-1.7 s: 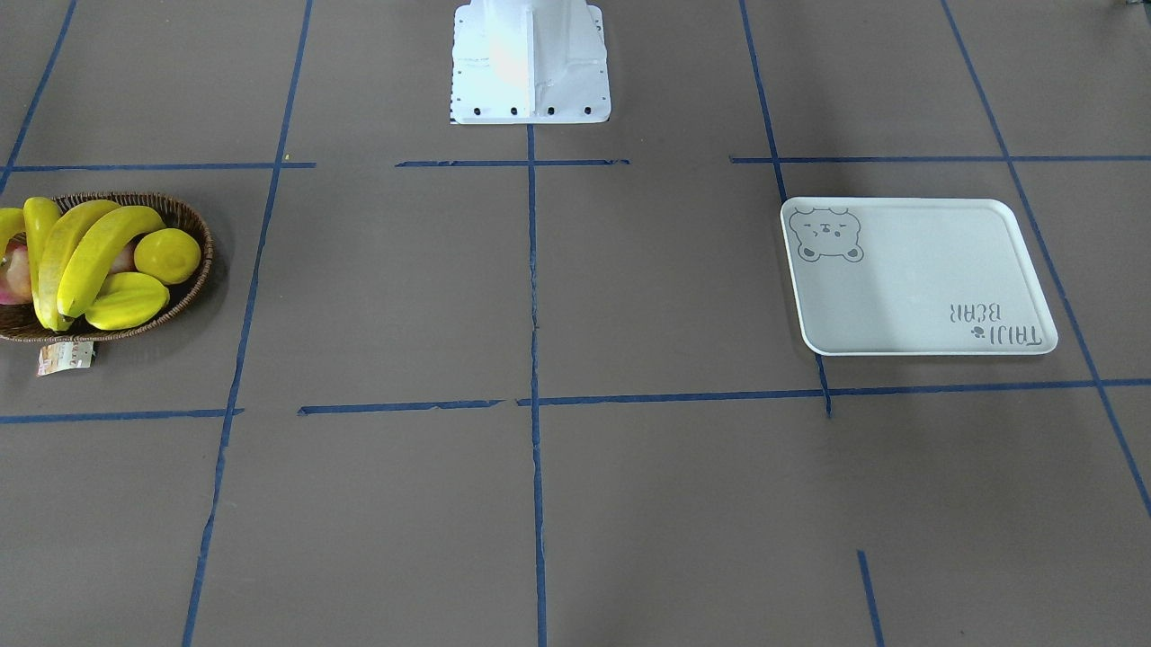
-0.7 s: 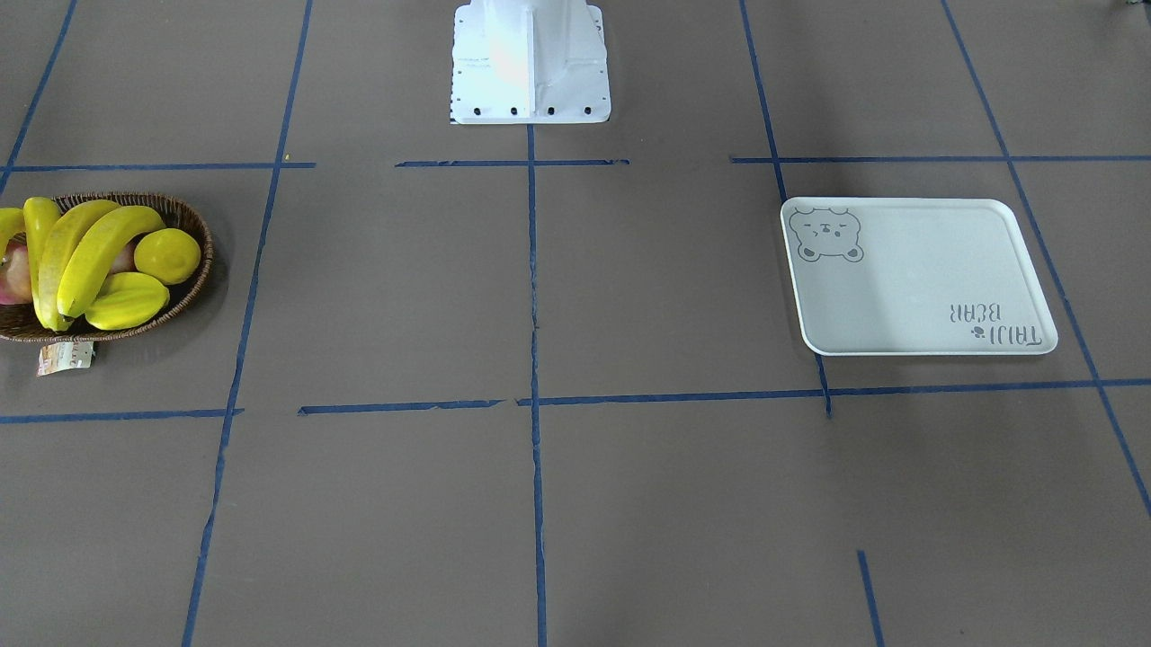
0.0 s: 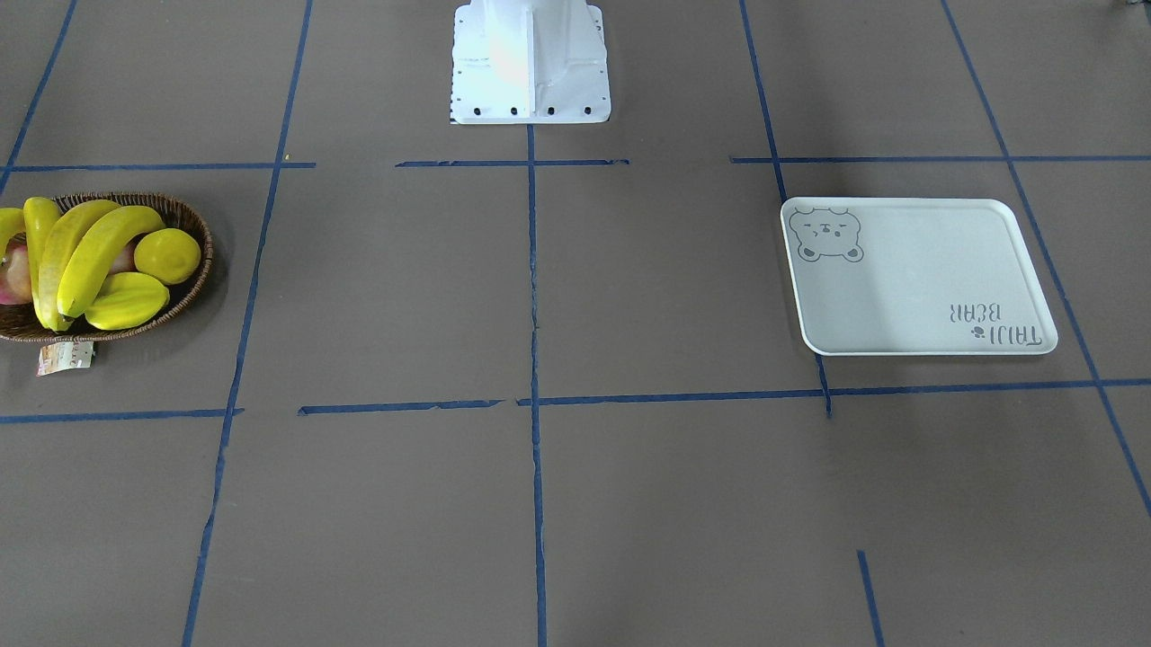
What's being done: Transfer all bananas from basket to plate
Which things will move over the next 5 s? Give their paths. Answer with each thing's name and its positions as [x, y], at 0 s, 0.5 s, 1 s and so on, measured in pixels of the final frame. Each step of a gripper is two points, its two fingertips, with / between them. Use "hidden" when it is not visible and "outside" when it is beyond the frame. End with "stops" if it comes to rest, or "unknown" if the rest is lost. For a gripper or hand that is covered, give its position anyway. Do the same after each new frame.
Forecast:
robot's right gripper: outside outside outside outside outside outside [14, 223]/outside [21, 224]/outside [24, 224]/outside [24, 226]/outside outside

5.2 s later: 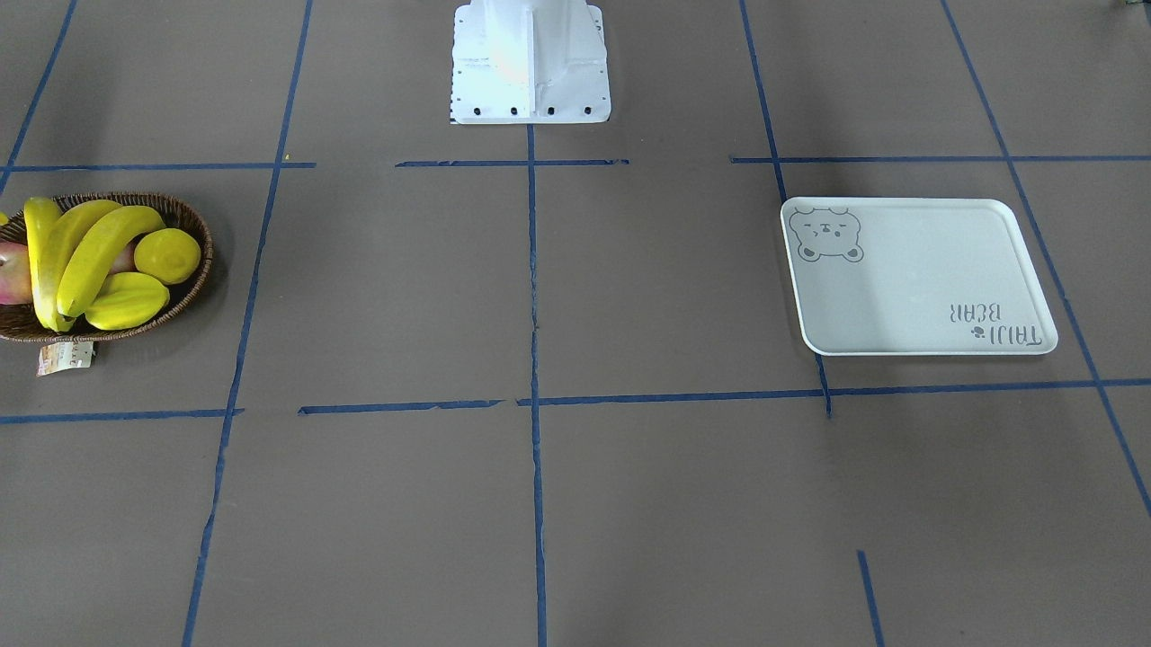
yellow banana: [2, 217] [58, 224] [114, 231] [169, 238] [340, 237] [454, 228] [484, 212] [514, 196] [528, 189] [533, 187] [538, 187]
robot's left gripper: outside outside outside outside outside [1050, 297]/[999, 285] [829, 295]/[779, 282] [665, 254]/[621, 231] [579, 216]/[536, 188] [558, 201]/[516, 173] [540, 195]/[517, 180]
robot's right gripper: outside outside outside [167, 180]/[131, 191] [386, 204]/[355, 213] [498, 179]/[469, 186] [527, 161]/[499, 169] [537, 153]/[509, 161] [542, 148]/[514, 157] stops

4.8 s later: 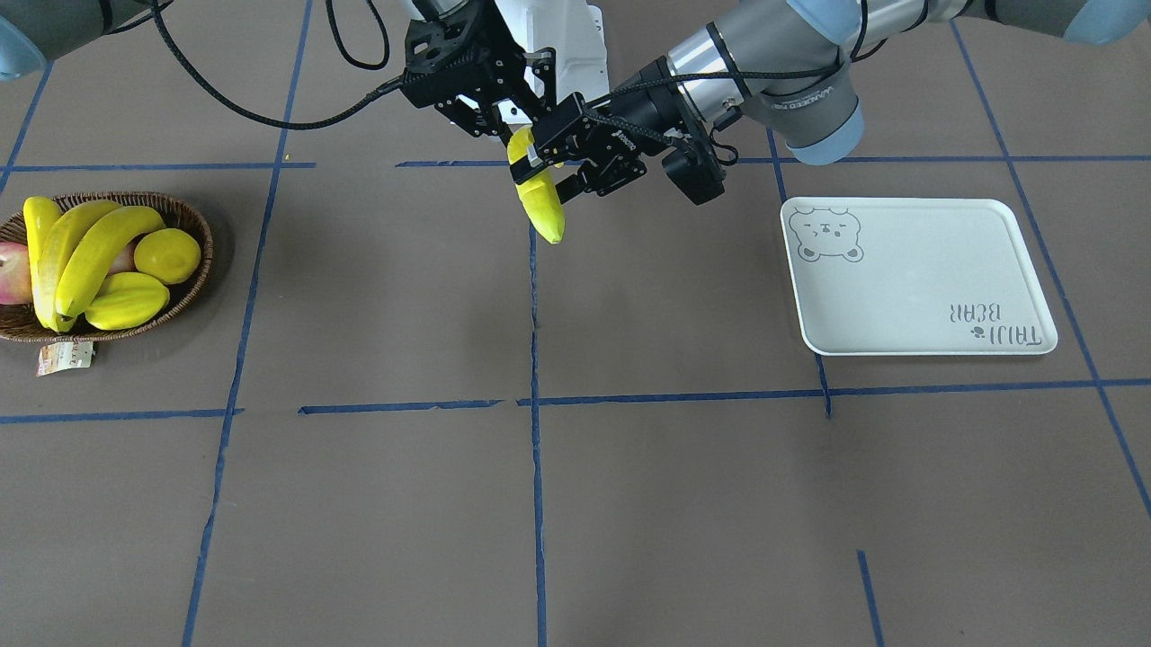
yellow banana: [536, 185] [541, 189] [545, 193] [578, 229] [675, 253] [810, 261] [944, 269] [989, 267] stops
robot's left gripper: [549, 198]/[514, 176] [539, 193]/[521, 182] [545, 200]/[528, 189] [564, 228]/[546, 221] [684, 285]/[666, 286] [875, 290]/[858, 293] [972, 283]/[953, 287] [991, 281]/[973, 287] [1007, 268]/[989, 274] [1035, 265]/[993, 279] [1043, 255]/[994, 270]
robot's right gripper: [548, 143]/[520, 152] [548, 143]/[520, 152] [564, 125]/[505, 144] [557, 93]/[489, 121] [515, 98]/[447, 125] [493, 117]/[424, 139] [484, 126]/[414, 145] [481, 128]/[412, 147] [480, 130]/[410, 148] [428, 140]/[359, 153] [282, 169]/[208, 178]

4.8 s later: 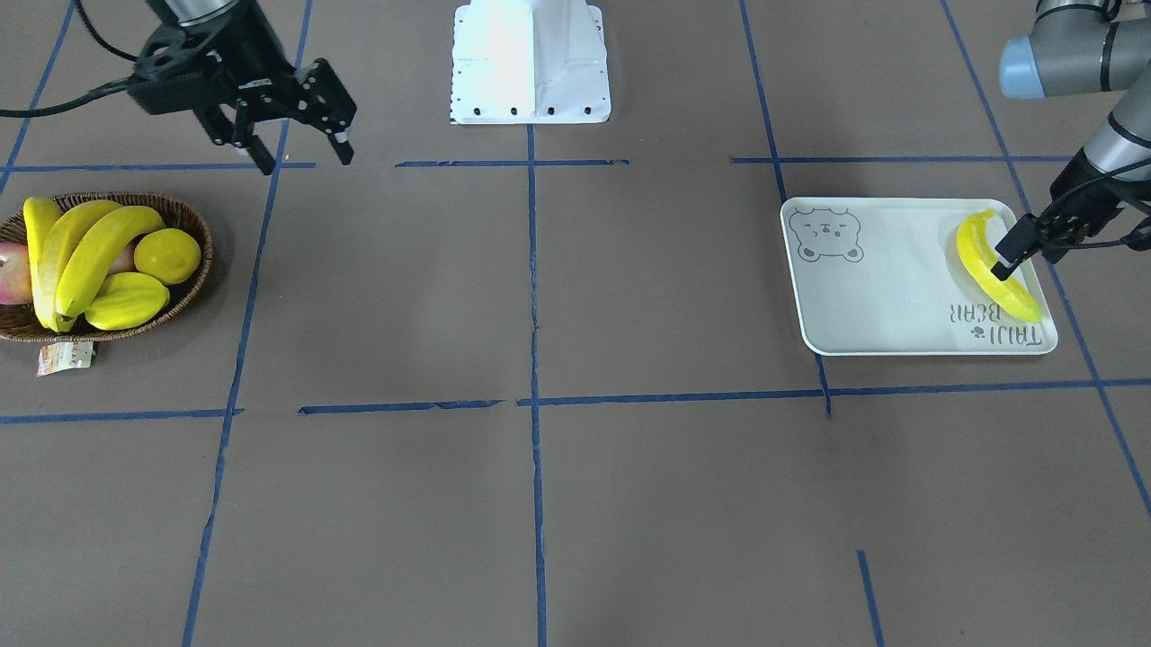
robot's left gripper: [1045, 261]/[997, 276] [1035, 251]/[984, 265] [1027, 251]/[976, 265] [1023, 256]/[971, 269] stops
robot's right gripper: [343, 162]/[271, 172] [187, 171]/[108, 178] [155, 201]/[76, 190] [200, 215]/[129, 193] [187, 217]/[112, 199] [161, 223]/[91, 204] [141, 230]/[91, 214] stops

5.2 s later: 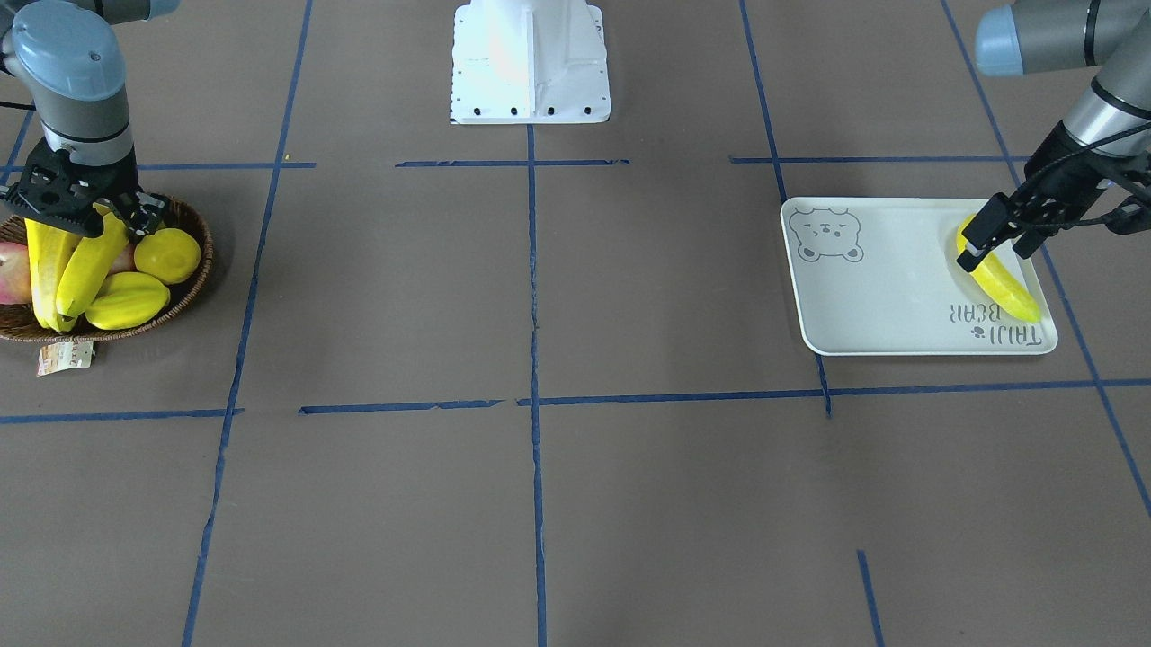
yellow banana with dark tip: [95, 253] [97, 257] [128, 240] [164, 220] [256, 203] [387, 187] [478, 171] [517, 158] [541, 146] stops
robot's left gripper: [1017, 256]/[965, 267] [1017, 256]/[965, 268] [1017, 258]/[965, 270] [1011, 263]/[959, 273] [923, 276]/[866, 276] [785, 255]/[732, 247] [655, 200]/[610, 181] [588, 169]/[541, 145] [575, 160]/[528, 135] [565, 155]/[520, 132] [543, 149]/[525, 140]
robot's right gripper: [138, 236]/[93, 222] [134, 235]/[103, 225] [115, 213]/[82, 202] [162, 192]/[127, 182] [290, 162]/[255, 160] [408, 149]/[377, 156] [493, 135]/[465, 147] [534, 121]/[507, 135] [549, 106]/[521, 121] stops

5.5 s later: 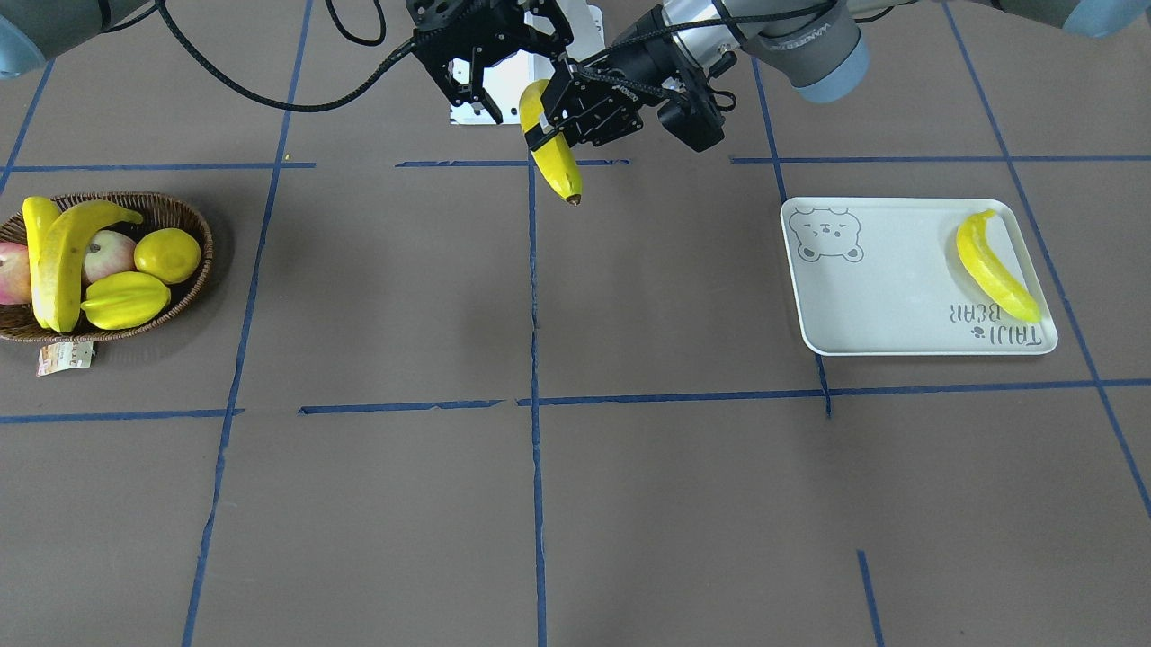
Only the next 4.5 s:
yellow banana with dark tip: [550, 142] [596, 189] [657, 227] [754, 243] [850, 258] [911, 270] [929, 277] [946, 285] stops
robot's left gripper: [546, 151]/[529, 143] [569, 186]/[553, 180] [657, 245]/[639, 245] [779, 257]/[761, 261] [878, 273]/[859, 279] [929, 284]/[911, 293] [951, 289]/[934, 299] [969, 278]/[928, 302] [959, 265]/[906, 290] [927, 257]/[872, 276]
robot's right gripper: [564, 85]/[507, 117] [560, 67]/[494, 106] [514, 76]/[447, 110] [465, 116]/[397, 140] [451, 129]/[383, 150] [452, 129]/[383, 150] [453, 129]/[384, 150] [451, 129]/[383, 150] [407, 140]/[338, 156] [312, 144]/[242, 150]

